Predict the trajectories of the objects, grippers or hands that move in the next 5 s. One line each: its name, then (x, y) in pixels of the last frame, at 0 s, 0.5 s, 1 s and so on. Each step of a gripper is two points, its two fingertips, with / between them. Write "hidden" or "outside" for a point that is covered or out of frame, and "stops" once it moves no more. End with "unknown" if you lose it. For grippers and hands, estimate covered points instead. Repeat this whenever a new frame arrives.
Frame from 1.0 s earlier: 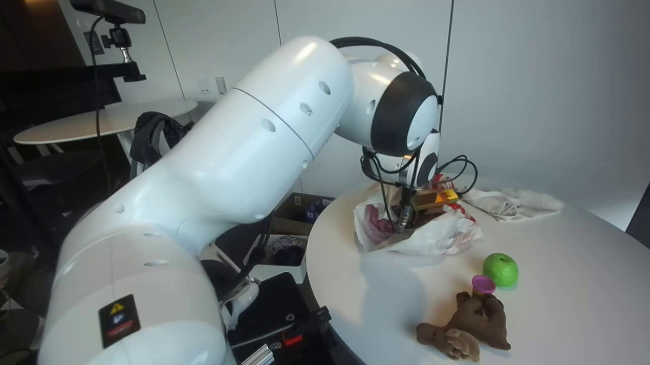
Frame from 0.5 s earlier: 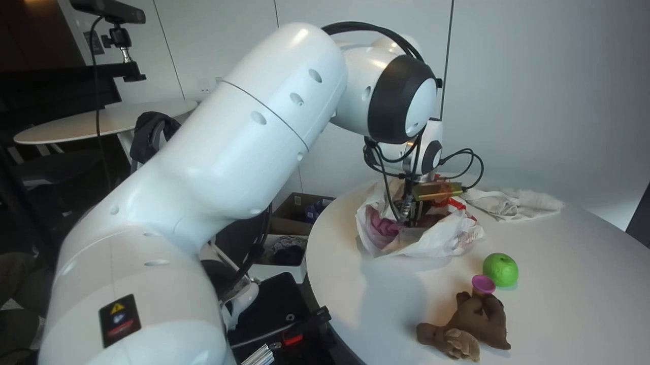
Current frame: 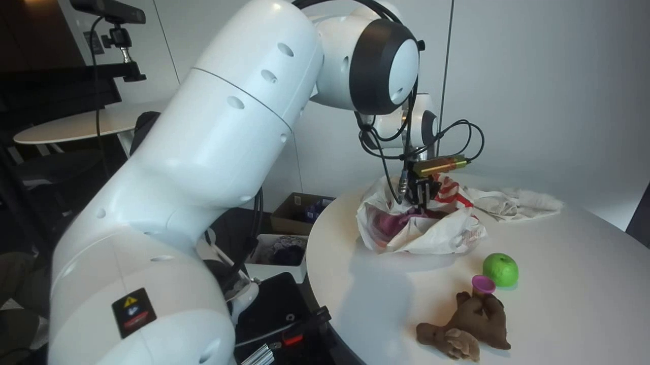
pink cloth: (400, 224) (408, 228) (410, 231) (409, 232) (406, 233) (404, 234) (403, 234) (403, 230) (409, 219) (428, 202) (452, 194)
gripper: (423, 213)/(419, 215) (436, 190)/(431, 192) (447, 183)/(442, 185) (439, 213)/(421, 220) (427, 225)/(405, 235) (420, 229)/(400, 240) (414, 237)/(405, 242) (416, 229)/(414, 231) (417, 217)/(414, 218) (432, 179)/(430, 180) (458, 173)/(455, 174)

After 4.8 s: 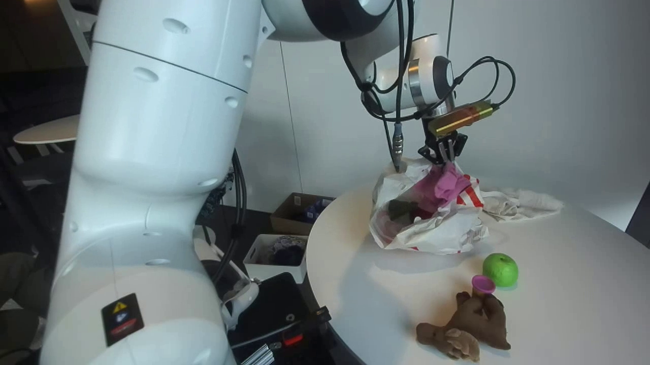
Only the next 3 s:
pink cloth: (439, 193) (472, 197) (505, 201) (538, 209) (558, 269) (570, 308) (571, 316)
gripper: (450, 171)/(447, 173) (464, 190)/(461, 191) (492, 164)/(488, 166) (546, 188)/(541, 190) (583, 247)/(577, 249) (584, 236)/(554, 244) (525, 173)/(485, 184)

